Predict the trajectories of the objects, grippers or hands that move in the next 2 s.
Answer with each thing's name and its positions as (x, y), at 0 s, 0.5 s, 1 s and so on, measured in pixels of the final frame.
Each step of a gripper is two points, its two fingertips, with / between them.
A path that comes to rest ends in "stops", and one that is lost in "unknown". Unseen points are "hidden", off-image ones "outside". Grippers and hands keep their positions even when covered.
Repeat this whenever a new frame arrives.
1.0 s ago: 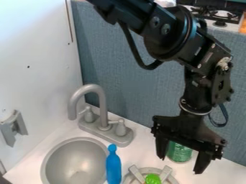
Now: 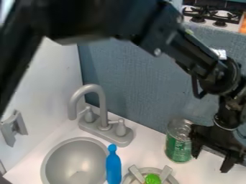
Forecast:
green tin can: (180, 141) (180, 141) (180, 140) (164, 132) (160, 130)
black robot gripper: (195, 157)/(223, 172) (197, 153)/(223, 166) (197, 149)/(221, 161) (171, 141)/(196, 150) (153, 128)/(178, 135)

